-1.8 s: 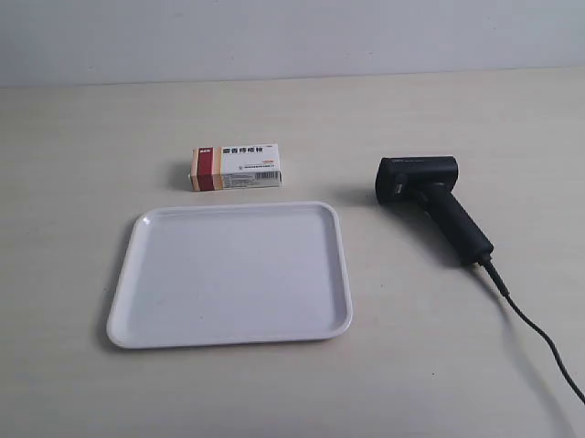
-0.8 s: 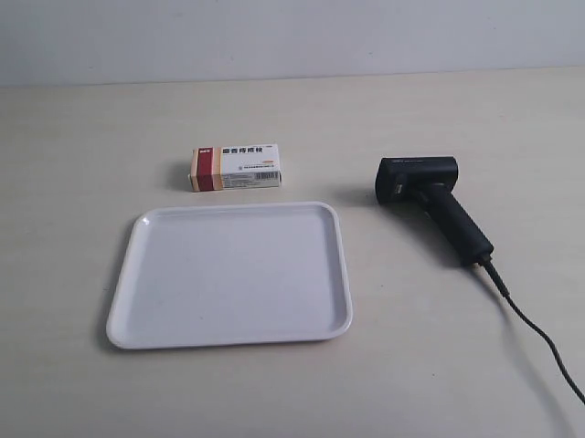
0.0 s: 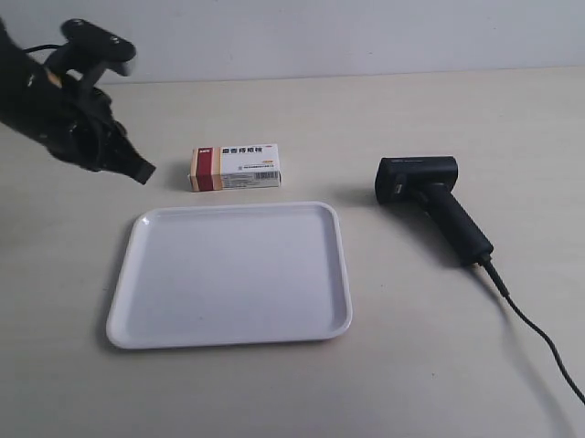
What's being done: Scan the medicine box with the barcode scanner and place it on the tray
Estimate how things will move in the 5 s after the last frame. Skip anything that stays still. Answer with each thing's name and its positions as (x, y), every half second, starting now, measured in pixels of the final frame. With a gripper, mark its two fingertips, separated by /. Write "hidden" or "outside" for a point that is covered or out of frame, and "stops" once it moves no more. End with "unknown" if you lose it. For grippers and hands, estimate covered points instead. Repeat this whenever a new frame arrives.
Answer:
white and red medicine box: (236, 168) (236, 168) (236, 168) (240, 167) (223, 145) (202, 195) (204, 210) (205, 226) (208, 228) (207, 224) (207, 223)
black barcode scanner: (433, 203) (433, 203) (433, 203) (433, 203) (433, 203) (433, 203) (437, 201) (457, 195) (448, 199) (455, 196) (454, 206)
robot's left gripper: (134, 164)/(134, 164) (214, 121)/(222, 131) (238, 136)/(257, 176) (249, 157)/(259, 184) (246, 134)/(242, 171) (219, 178)/(219, 226) (220, 183)/(221, 231) (217, 208)/(219, 252) (227, 213)/(225, 258) (223, 209)/(223, 253) (223, 208)/(223, 252)
robot's right gripper: outside outside outside outside (490, 150)/(520, 151) (405, 186)/(471, 173) (411, 204)/(455, 191) (433, 194)/(475, 167) (424, 205)/(466, 177) (431, 202)/(473, 175) (424, 223)/(464, 196)

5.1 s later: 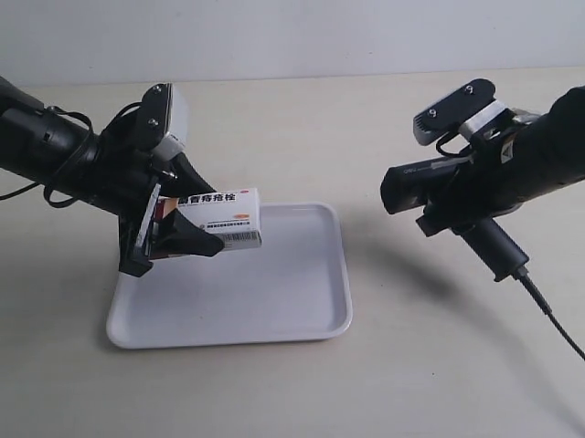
white and red medicine box: (207, 223) (216, 238) (215, 246) stops
black barcode scanner: (452, 209) (438, 232) stops
robot's left gripper: (223, 207)/(223, 251) (228, 221)/(241, 253) (220, 181)/(240, 242) (172, 109)/(173, 111) (3, 220)/(5, 221) outside outside outside outside outside outside
robot's right gripper: (426, 214)/(466, 188) (412, 235)/(455, 220) (401, 202)/(468, 191) outside outside stops

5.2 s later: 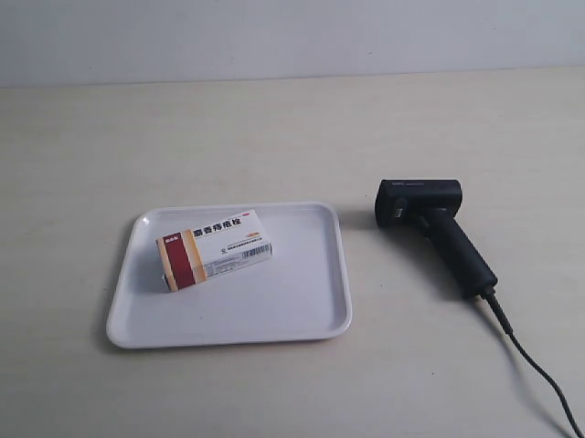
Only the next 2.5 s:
robot's right gripper: outside (582, 209)/(583, 209) outside outside outside outside

